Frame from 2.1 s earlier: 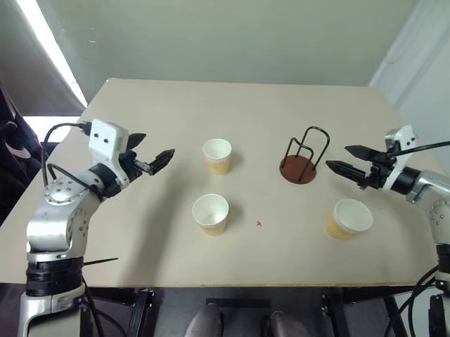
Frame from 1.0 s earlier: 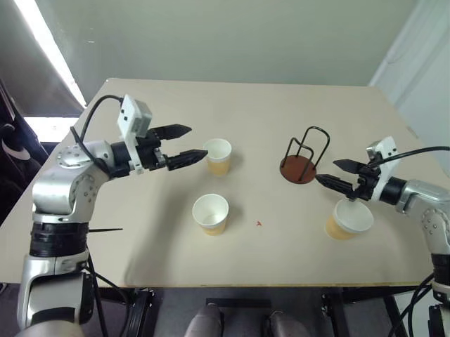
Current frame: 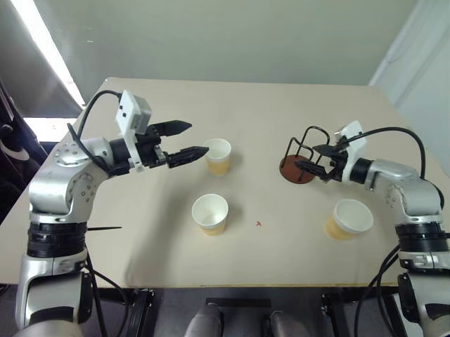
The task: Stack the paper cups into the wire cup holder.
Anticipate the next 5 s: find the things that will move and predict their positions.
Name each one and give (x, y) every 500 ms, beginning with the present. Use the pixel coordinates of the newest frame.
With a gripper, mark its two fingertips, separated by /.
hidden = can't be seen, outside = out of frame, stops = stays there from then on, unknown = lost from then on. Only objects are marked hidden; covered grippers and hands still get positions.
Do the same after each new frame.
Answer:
wire cup holder with brown base: (303, 157) (305, 157) (295, 157) (276, 191) (276, 196) (276, 202) (275, 206) stops
left gripper: (192, 125)/(210, 148) (193, 124)/(210, 148) (202, 143)/(213, 171) (211, 189)/(210, 227) (211, 192)/(209, 231) (213, 194)/(211, 233) (212, 198)/(210, 237) (202, 206)/(198, 249) (191, 216)/(186, 258) (197, 214)/(191, 254) (203, 215)/(198, 247)
right gripper: (312, 147)/(295, 163) (310, 148)/(309, 152) (303, 148)/(301, 152) (286, 183)/(285, 189) (291, 185)/(288, 199) (296, 185)/(291, 210) (299, 182)/(294, 216) (296, 163)/(293, 200) (292, 158)/(295, 200) (293, 159)/(296, 199) (294, 163)/(297, 203)

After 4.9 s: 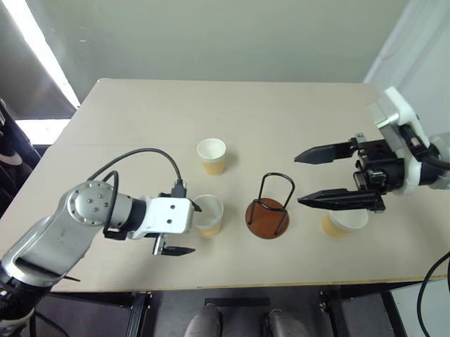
tan and white paper cup: (210, 214) (205, 218) (211, 207) (231, 176) (255, 176) (265, 170) (276, 163) (279, 181) (282, 200) stops
left gripper: (202, 211)/(195, 250) (207, 229)/(207, 236) (211, 216)/(213, 223) (228, 180)/(231, 191) (251, 180)/(254, 192) (262, 173)/(264, 185) (273, 166)/(275, 178) (286, 169)/(278, 190) (300, 172)/(281, 203) (293, 135)/(277, 177) (268, 142)/(257, 181)
right gripper: (294, 160)/(297, 200) (295, 174)/(298, 213) (297, 177)/(299, 217) (310, 170)/(310, 209) (330, 152)/(326, 194) (345, 138)/(336, 182) (354, 131)/(342, 177) (359, 133)/(344, 178) (363, 135)/(346, 180) (361, 180)/(348, 216) (357, 197)/(349, 222)

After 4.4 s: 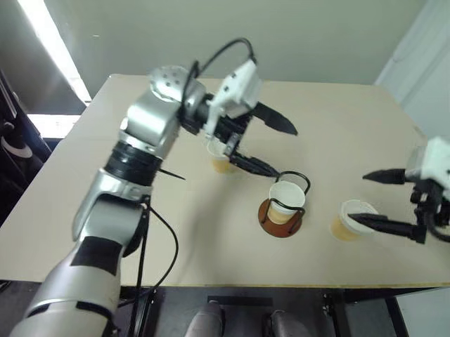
tan and white paper cup: (349, 219) (349, 218) (349, 216) (347, 214) (340, 162) (307, 164) (297, 177) (285, 192) (281, 196) stops
left gripper: (297, 134)/(281, 176) (273, 141)/(261, 180) (249, 147)/(241, 185) (234, 154)/(229, 191) (227, 155)/(221, 192) (225, 155)/(220, 192) (226, 155)/(221, 192) (226, 155)/(221, 192) (219, 147)/(216, 182) (216, 137)/(214, 170) (219, 134)/(217, 166)
right gripper: (362, 177)/(347, 215) (358, 193)/(349, 221) (353, 210)/(350, 227) (350, 219)/(346, 228) (347, 170)/(337, 180) (314, 174)/(308, 184) (304, 188)/(299, 197) (293, 187)/(296, 203) (288, 155)/(288, 188) (287, 124)/(282, 173) (290, 128)/(284, 175)

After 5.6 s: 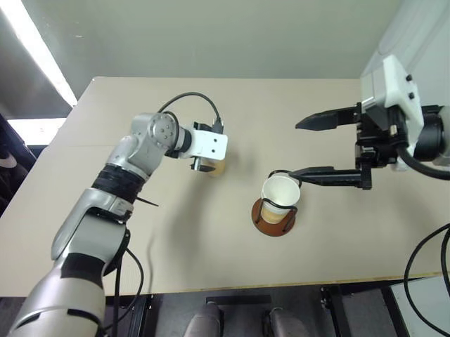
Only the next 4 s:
tan and white paper cup: (217, 156) (218, 161) (216, 161) (245, 150) (265, 153) (283, 159) (284, 169) (284, 180) (286, 190)
left gripper: (219, 139)/(216, 168) (217, 173)/(217, 178) (218, 171)/(218, 176) (243, 155)/(248, 167) (261, 155)/(267, 169) (278, 159)/(283, 174) (281, 169)/(285, 183) (282, 174)/(284, 191) (299, 150)/(292, 182)
right gripper: (295, 126)/(288, 173) (302, 118)/(293, 164) (323, 120)/(311, 159) (337, 145)/(330, 186) (347, 136)/(337, 182) (359, 119)/(344, 170) (362, 119)/(345, 168) stops

